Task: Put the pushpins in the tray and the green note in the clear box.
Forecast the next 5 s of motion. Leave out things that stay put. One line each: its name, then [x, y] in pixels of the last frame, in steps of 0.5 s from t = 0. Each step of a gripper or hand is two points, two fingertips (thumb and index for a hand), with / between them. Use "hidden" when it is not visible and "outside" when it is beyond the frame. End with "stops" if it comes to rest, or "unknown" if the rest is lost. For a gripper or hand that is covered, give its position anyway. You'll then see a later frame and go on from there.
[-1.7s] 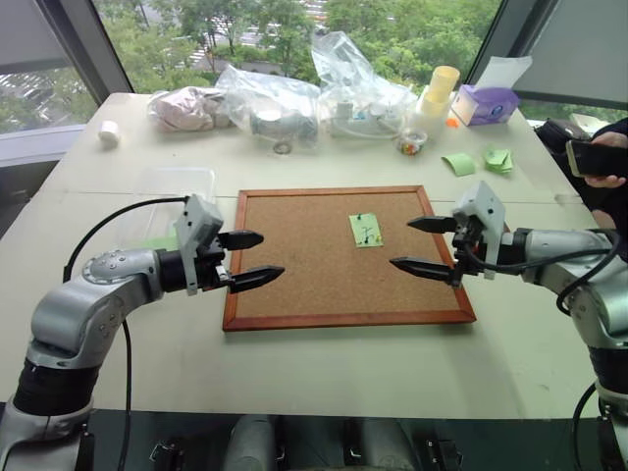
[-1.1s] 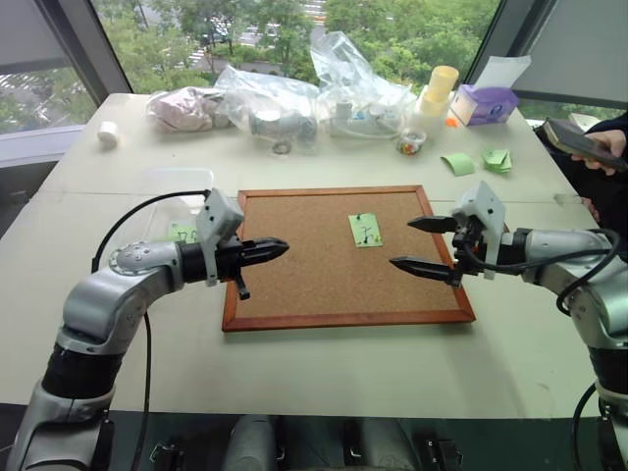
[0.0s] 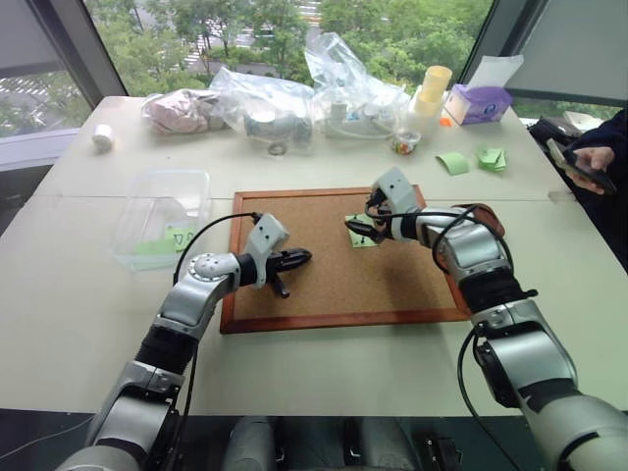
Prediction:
dark gray pushpin: [355, 217] [355, 217] [354, 218] [406, 190] [456, 199] [470, 215] [478, 214] [478, 214] [479, 214] hidden hidden
yellow pushpin: hidden [373, 239] [373, 240] [373, 240] [372, 240] [372, 240] [372, 241] [371, 241] [371, 241] [386, 218] [425, 197]
right gripper: [367, 209]/[344, 223] [360, 211]/[348, 220] [356, 214]/[350, 218] [406, 187]/[403, 190] [456, 196]/[454, 200] [471, 210]/[465, 215] [463, 210]/[445, 217] [419, 223]/[403, 231] [376, 236]/[361, 245] [387, 215]/[383, 218] [425, 194]/[422, 197]
human hand: [575, 152]/[567, 172] [576, 152]/[569, 174] [577, 152]/[569, 175] [578, 153]/[570, 175] [579, 156]/[567, 168] [577, 159]/[564, 163] [575, 160]/[565, 167] [577, 162]/[570, 172] [579, 163]/[575, 177] [584, 158]/[572, 179] [588, 156]/[573, 182]

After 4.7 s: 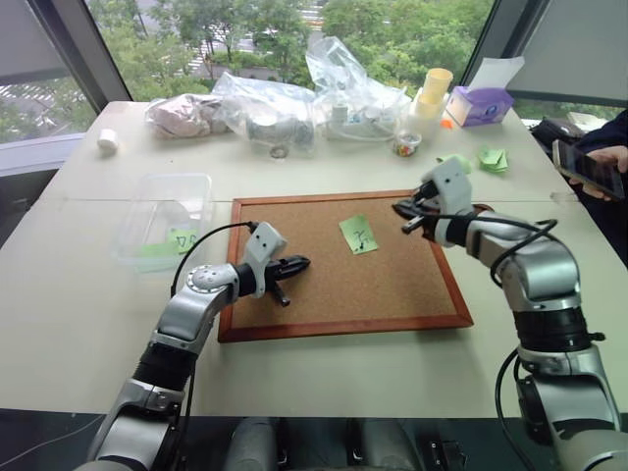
yellow pushpin: [394, 206] [441, 199] [465, 217] [467, 217] hidden [468, 217] [468, 217] [468, 217] hidden hidden hidden
dark blue pushpin: [361, 245] [361, 245] [361, 245] [361, 245] [361, 245] [361, 245] [362, 241] [364, 232] [427, 213] [468, 218] [472, 220]
right gripper: [394, 203]/[391, 206] [441, 196]/[438, 199] [466, 213]/[460, 217] [470, 207]/[448, 215] [424, 208]/[395, 221] [367, 236]/[346, 253] [363, 236]/[351, 247] [364, 229]/[361, 232] [427, 210]/[424, 213] [467, 213]/[463, 216] [469, 210]/[462, 213]
human hand: [587, 156]/[571, 181] [588, 156]/[574, 182] [587, 155]/[573, 179] [588, 155]/[576, 180] [591, 156]/[579, 180] [591, 158]/[579, 180] [590, 157]/[578, 180] [590, 156]/[579, 181] [592, 160]/[583, 181] stops

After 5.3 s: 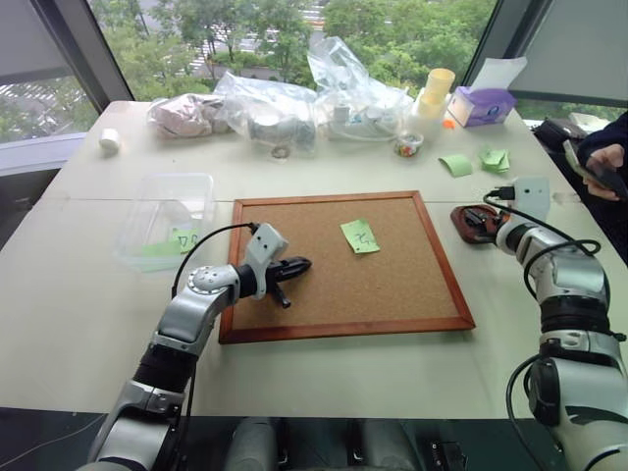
green note: [360, 236] [362, 236] [362, 236] [360, 233] [352, 237] [344, 233] [344, 232] stops
dark blue pushpin: [474, 221] hidden [528, 240] stops
left gripper: [310, 261]/[312, 264] [312, 261]/[314, 264] [311, 261]/[313, 264] [309, 261]/[311, 264] [311, 260]/[313, 263] [316, 238]/[318, 241] [313, 242]/[315, 245] [313, 248]/[315, 251] [315, 247]/[316, 250] [317, 237]/[319, 240] [327, 227]/[328, 238]
right gripper: [470, 208]/[462, 212] [431, 203]/[403, 213] [383, 222]/[354, 237] [367, 231]/[348, 242] [355, 234]/[349, 238] [346, 234]/[341, 239] [349, 232]/[342, 240] [348, 232]/[336, 250] [349, 230]/[343, 239] stops
human hand: [589, 163]/[584, 181] [590, 164]/[587, 182] [592, 163]/[591, 179] [584, 156]/[570, 166] [598, 152]/[575, 168] [604, 148]/[581, 165] [606, 148]/[584, 165] [606, 149]/[585, 168] [602, 155]/[589, 183] [603, 158]/[592, 176] [611, 152]/[593, 161]

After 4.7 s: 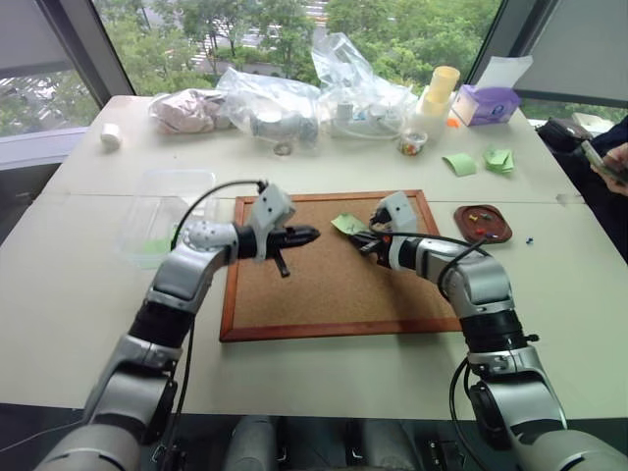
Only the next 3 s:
green note: [350, 227] [345, 230] [339, 232] [332, 234] [314, 215] [249, 145] [180, 222]
left gripper: [318, 231]/[320, 235] [333, 225]/[334, 240] [337, 215]/[336, 247] [330, 225]/[329, 240] [303, 214]/[304, 218] [240, 155]/[243, 160] [159, 224]/[175, 229]
right gripper: [352, 234]/[348, 237] [346, 236]/[341, 241] [342, 240]/[339, 244] [345, 236]/[341, 240] [360, 228]/[353, 233] [371, 235]/[361, 245] [357, 234]/[348, 245]
human hand: [604, 159]/[593, 168] [615, 148]/[594, 157] [605, 151]/[586, 161] [599, 153]/[579, 166] [596, 148]/[578, 166] [588, 139]/[576, 161] [589, 142]/[571, 175]

